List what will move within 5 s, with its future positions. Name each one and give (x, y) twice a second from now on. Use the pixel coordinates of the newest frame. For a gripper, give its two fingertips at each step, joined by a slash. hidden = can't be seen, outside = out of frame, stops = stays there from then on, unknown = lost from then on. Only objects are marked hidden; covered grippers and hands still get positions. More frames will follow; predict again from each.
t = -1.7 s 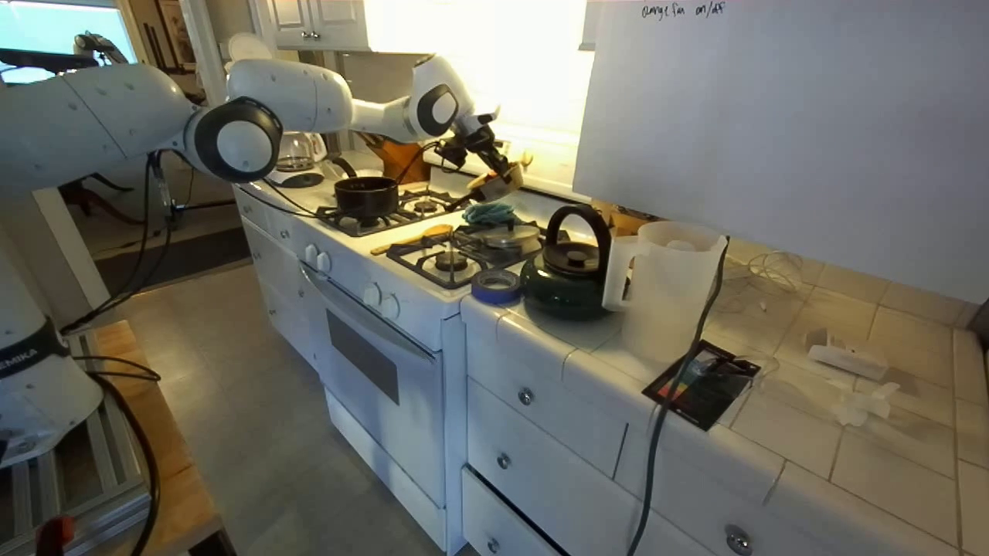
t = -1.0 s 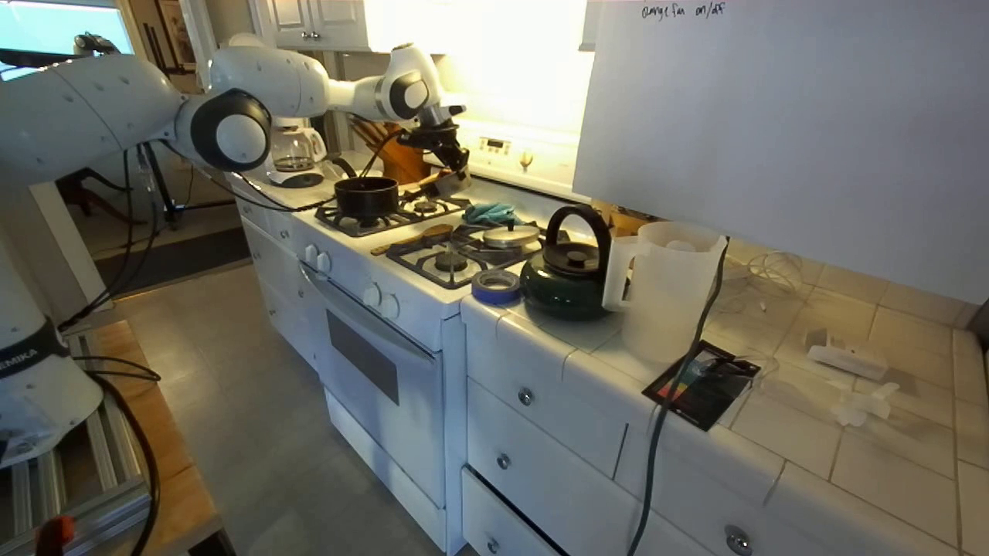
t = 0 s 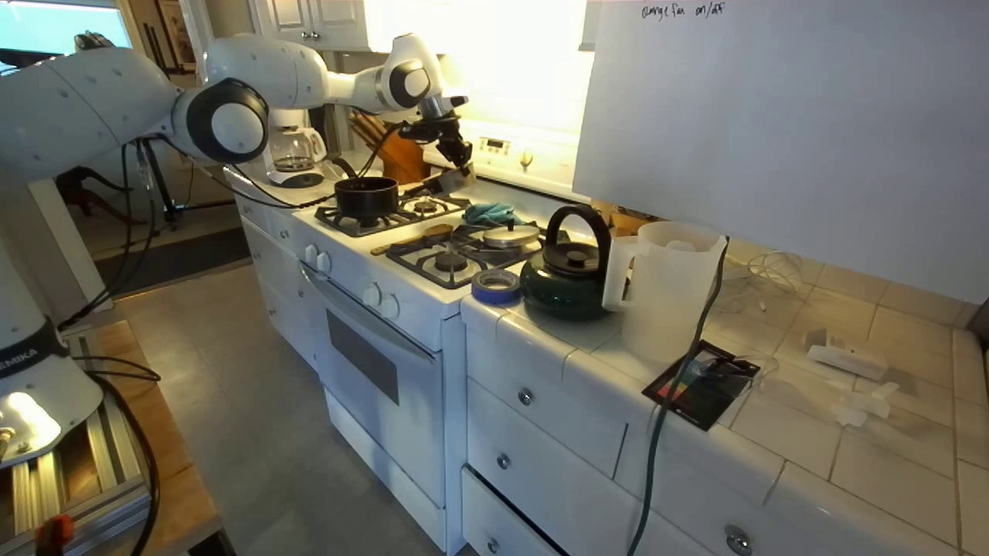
small metal saucepan: (451, 181) (441, 188) (442, 190) (452, 190) (462, 195) (469, 202) (472, 206) (476, 208) stops
red plush toy: (448, 173) (439, 180) (440, 181) (451, 182) (462, 188) (469, 193) (472, 197) (477, 200) stops
gripper: (467, 174)/(466, 174) (456, 183)/(455, 183) (455, 185)/(454, 185) (462, 187)/(462, 186) (465, 195)/(465, 195) (466, 203)/(466, 202) (469, 207)/(470, 207) (477, 207)/(477, 206) (485, 214)/(485, 213) (488, 228)/(486, 222) (490, 219)/(481, 209)

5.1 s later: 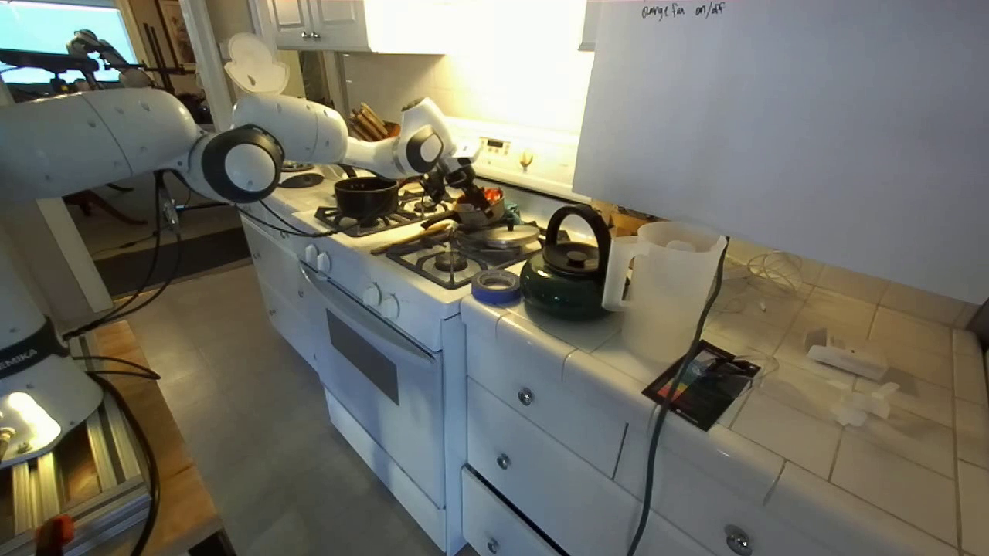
gripper: (491, 216)/(480, 206) (484, 192)/(468, 185) (476, 175)/(461, 170) (477, 173)/(462, 169) (462, 174)/(446, 169) (438, 166)/(420, 162) (396, 154)/(374, 154) (361, 146)/(334, 144) (339, 140)/(310, 139) (317, 136)/(287, 135) (295, 132)/(264, 132)

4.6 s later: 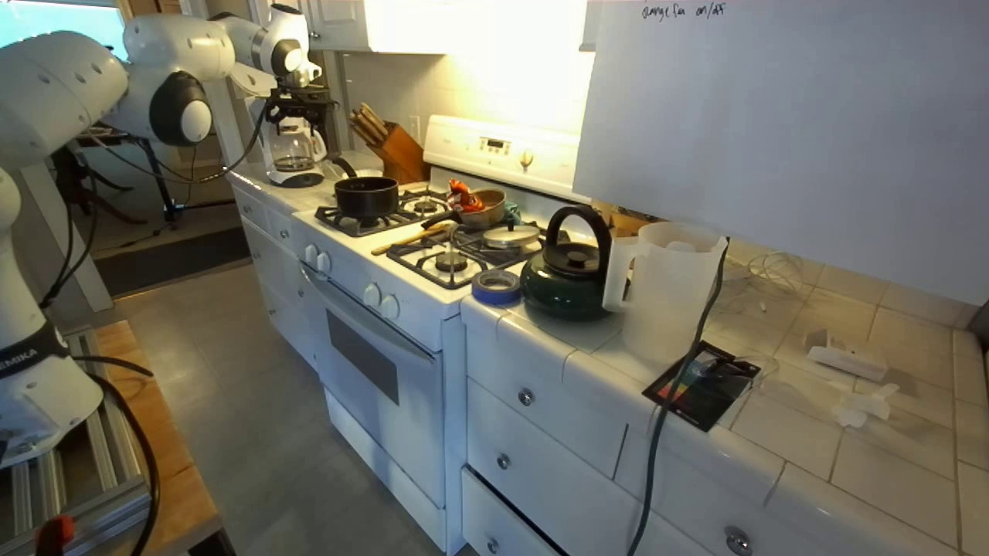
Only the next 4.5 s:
gripper: (313, 135)/(282, 134) (291, 131)/(260, 131) (282, 129)/(251, 130) (280, 130)/(250, 132) (216, 140)/(184, 142) (226, 143)/(191, 146) (220, 135)/(185, 135) (204, 124)/(175, 125) (190, 112)/(167, 115) (192, 99)/(163, 103)

